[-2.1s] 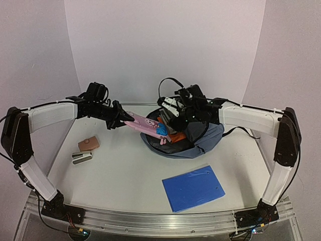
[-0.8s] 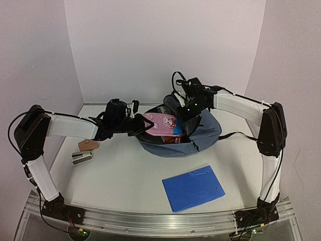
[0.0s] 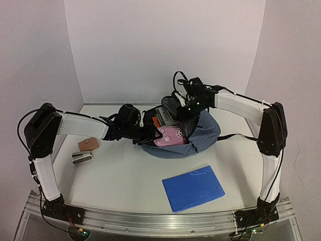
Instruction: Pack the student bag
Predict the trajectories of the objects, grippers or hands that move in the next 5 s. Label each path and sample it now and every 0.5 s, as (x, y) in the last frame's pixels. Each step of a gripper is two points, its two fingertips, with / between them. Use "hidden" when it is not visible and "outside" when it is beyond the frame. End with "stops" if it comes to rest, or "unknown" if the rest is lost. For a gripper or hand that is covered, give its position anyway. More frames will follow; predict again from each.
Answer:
pink cartoon pencil case: (173, 137) (182, 136) (184, 140) stops
blue plastic folder: (193, 189) (193, 189) (193, 189) (193, 189) (193, 189) (189, 188) (185, 187) (184, 187) (184, 187) (183, 187) (185, 183)
robot's left gripper: (153, 139)/(162, 136) (172, 137)/(174, 136) (147, 130)/(162, 128) (137, 156)/(153, 158) (148, 177)/(162, 188) (160, 180)/(170, 192) (165, 175)/(174, 186) (163, 174)/(173, 187) (153, 178)/(158, 198) (157, 183)/(160, 202) (161, 184)/(164, 201)
robot's right gripper: (173, 122)/(173, 122) (172, 122)/(172, 122) (177, 129)/(188, 126) (201, 148)/(208, 135) (210, 180)/(212, 172) (201, 175)/(203, 172) (194, 167)/(196, 166) (199, 166)/(203, 166) (196, 167)/(203, 172) (194, 166)/(200, 173) (193, 168)/(194, 171)

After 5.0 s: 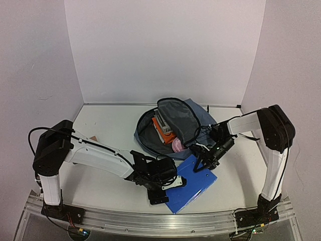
blue plastic folder: (185, 183) (190, 174) (200, 133) (192, 96) (181, 92) (170, 99) (168, 103) (141, 96) (114, 93) (109, 104) (123, 110)
robot's left gripper: (161, 184)/(164, 201) (160, 181)/(165, 200) (147, 153)/(163, 170) (122, 96)/(137, 84) (134, 107)/(140, 89) (142, 107)/(143, 89) (148, 102)/(148, 98) (128, 97)/(128, 97) (98, 94)/(98, 94) (95, 104)/(95, 104) (109, 106)/(109, 106)
robot's right gripper: (193, 168)/(195, 171) (195, 165)/(195, 166) (211, 129)/(211, 130) (202, 83)/(202, 82) (195, 101)/(195, 98) (188, 104)/(188, 101) (183, 109)/(183, 106) (178, 112)/(182, 89) (160, 109)/(168, 98) (167, 127)/(170, 124) (169, 118)/(169, 118)

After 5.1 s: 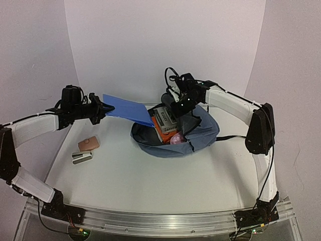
pink cartoon pencil case: (183, 138) (176, 136) (176, 135) hidden (198, 142) (199, 146) hidden hidden hidden hidden hidden
blue plastic folder: (127, 110) (154, 115) (175, 118) (181, 125) (191, 130) (191, 134) hidden hidden hidden hidden hidden
blue-grey backpack: (176, 130) (170, 128) (170, 127) (174, 129) (182, 132) (182, 134) (181, 136) (176, 137) (167, 136) (159, 135) (163, 132)
robot's left gripper: (114, 107)/(114, 107) (139, 112)/(139, 112) (168, 118)/(168, 118) (157, 127)/(168, 119) (134, 120)/(149, 111) (134, 126)/(149, 117) (130, 127)/(144, 117) (129, 143)/(143, 132) (143, 147)/(148, 143) (127, 124)/(131, 121) (114, 133)/(125, 126)
robot's right gripper: (169, 116)/(169, 116) (166, 110)/(166, 110) (165, 108)/(165, 108) (173, 110)/(173, 110) (180, 110)/(190, 107) (191, 112)/(197, 113) (176, 136)/(177, 135) (177, 127)/(181, 122) (202, 117)/(210, 116) (189, 131)/(194, 133) (192, 124)/(197, 120)

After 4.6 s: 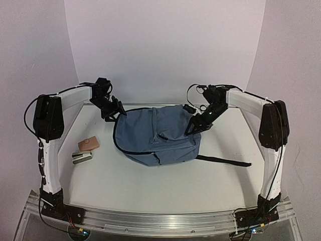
blue-grey backpack: (157, 135) (164, 131) (171, 127) (177, 124) (177, 124) (176, 124) (175, 124) (173, 124) (174, 124) (174, 125) (177, 126)
robot's left gripper: (118, 120)/(127, 114) (113, 151)/(125, 143) (135, 141)/(140, 138) (135, 133)/(144, 128) (156, 143)/(163, 140) (161, 141)/(161, 141) (153, 140)/(153, 140) (148, 136)/(148, 136) (154, 137)/(154, 137) (153, 136)/(153, 136) (149, 134)/(149, 134)
robot's right gripper: (184, 132)/(189, 133) (187, 125)/(192, 119) (175, 131)/(180, 122) (175, 129)/(180, 122) (174, 129)/(180, 124) (177, 134)/(182, 129) (181, 139)/(187, 133) (194, 135)/(198, 129) (170, 141)/(173, 131) (171, 139)/(171, 139) (184, 134)/(184, 134)

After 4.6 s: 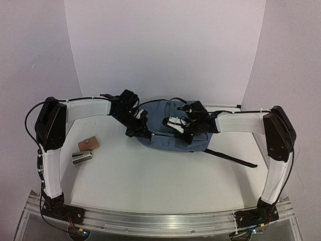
blue-grey backpack: (175, 126) (178, 126) (181, 126) (183, 126) (184, 129) (186, 128) (187, 128) (187, 130) (188, 132) stops
robot's left gripper: (151, 136)/(151, 136) (148, 134)/(148, 134) (152, 134)/(152, 134) (153, 134)/(153, 134) (149, 136)/(149, 136) (156, 135)/(156, 135) (157, 135)/(157, 135) (154, 135)/(154, 135) (149, 133)/(149, 133) (158, 136)/(158, 136) (159, 135)/(159, 135)
robot's right gripper: (173, 139)/(173, 139) (192, 133)/(192, 133) (182, 137)/(184, 128) (161, 140)/(162, 134) (172, 143)/(172, 143) (181, 139)/(182, 133) (161, 142)/(162, 134) (161, 141)/(161, 141) (184, 151)/(184, 151) (188, 143)/(189, 130) (167, 151)/(167, 147)

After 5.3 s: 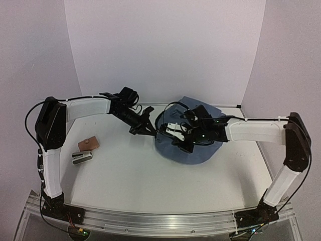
blue-grey backpack: (190, 132) (189, 136) (189, 138) (192, 140) (194, 141) (194, 143) (193, 143) (192, 143) (193, 142) (189, 140) (181, 137)
robot's left gripper: (156, 133)/(156, 133) (157, 133)/(157, 133) (160, 135)/(160, 135) (157, 134)/(157, 134) (162, 134)/(162, 134) (161, 137)/(161, 137) (164, 147)/(164, 147) (159, 154)/(159, 154) (161, 130)/(161, 130) (150, 120)/(150, 120) (130, 123)/(139, 114)
robot's right gripper: (170, 147)/(170, 147) (190, 166)/(191, 152) (161, 157)/(163, 148) (167, 156)/(167, 156) (176, 165)/(176, 165) (179, 168)/(179, 168) (176, 168)/(176, 168) (173, 167)/(173, 167) (176, 168)/(176, 168) (175, 179)/(175, 179) (145, 144)/(151, 126)

